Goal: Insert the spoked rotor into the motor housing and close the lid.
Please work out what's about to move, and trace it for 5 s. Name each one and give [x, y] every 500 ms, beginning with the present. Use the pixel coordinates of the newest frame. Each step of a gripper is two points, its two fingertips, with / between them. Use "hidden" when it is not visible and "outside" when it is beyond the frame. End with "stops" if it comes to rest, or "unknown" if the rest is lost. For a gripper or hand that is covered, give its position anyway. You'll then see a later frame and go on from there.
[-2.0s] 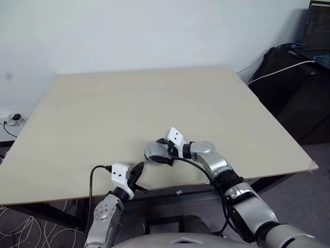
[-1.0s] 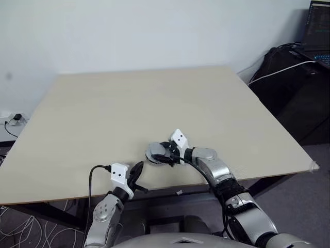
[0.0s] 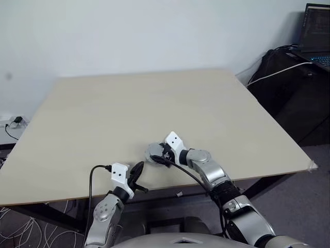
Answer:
left gripper: [142, 161]/[144, 162] [142, 162]/[144, 163] [142, 163]/[144, 163] [142, 163]/[144, 164] [140, 161]/[142, 161] [141, 152]/[142, 153] [145, 143]/[146, 145] [149, 148]/[150, 150] [150, 148]/[151, 150] [151, 148]/[151, 150] [153, 148]/[153, 150]
right gripper: [152, 158]/[159, 145] [152, 158]/[159, 144] [152, 157]/[160, 143] [153, 158]/[160, 145] [152, 158]/[159, 145] [152, 158]/[159, 145] [152, 158]/[159, 145] [152, 158]/[159, 145] [153, 159]/[161, 145] [155, 163]/[165, 147] [167, 155]/[179, 146]

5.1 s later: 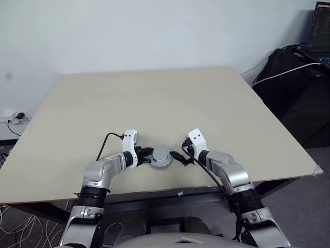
left gripper: [153, 148]/[153, 150] [154, 148]/[154, 150] [153, 148]/[153, 150] [153, 148]/[153, 151] [152, 149]/[152, 151] [152, 149]/[152, 151] [152, 149]/[152, 151] [150, 149]/[150, 151] [148, 149]/[148, 151] [147, 149]/[147, 152] [150, 144]/[148, 156]
right gripper: [170, 152]/[183, 146] [160, 155]/[167, 158] [162, 155]/[170, 161] [161, 156]/[172, 164] [162, 154]/[172, 164] [160, 152]/[171, 163] [159, 150]/[170, 162] [157, 150]/[167, 161] [156, 150]/[163, 159] stops

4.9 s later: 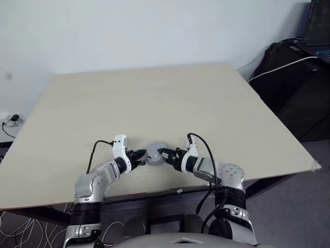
grey round lid: [156, 151] [156, 146] [155, 139] [145, 138] [143, 144] [141, 151] [140, 152] [139, 153] [130, 151] [106, 131] [114, 128]
grey motor housing: [156, 154] [156, 149] [155, 142] [146, 141] [144, 147] [141, 154] [140, 155] [139, 156] [130, 153] [107, 133] [115, 130]
left gripper: [146, 150]/[146, 154] [142, 151]/[141, 160] [133, 159]/[132, 166] [133, 150]/[136, 159] [134, 148]/[137, 158] [134, 147]/[138, 158] [137, 149]/[139, 159] [136, 151]/[138, 160] [127, 147]/[129, 156] [104, 128]/[106, 136] [113, 124]/[113, 132]
right gripper: [157, 150]/[163, 159] [157, 145]/[163, 153] [158, 138]/[162, 147] [150, 137]/[155, 147] [148, 142]/[153, 152] [144, 149]/[150, 158] [144, 150]/[150, 159] [148, 143]/[154, 154] [153, 139]/[161, 147] [153, 149]/[169, 142] [155, 155]/[171, 145]

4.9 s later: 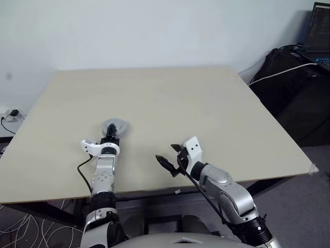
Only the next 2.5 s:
grey round lid: [114, 127] [116, 130] [114, 133] stops
grey motor housing: [114, 129] [117, 132] [115, 135] stops
left gripper: [112, 124]/[113, 132] [114, 126]/[114, 134] [109, 131]/[107, 138] [105, 139]/[101, 146] [103, 149]/[119, 149] [100, 150]/[124, 149]
right gripper: [155, 155]/[171, 145] [156, 157]/[171, 147] [156, 156]/[171, 146] [156, 156]/[171, 146] [178, 150]/[197, 143] [197, 153]/[220, 150]

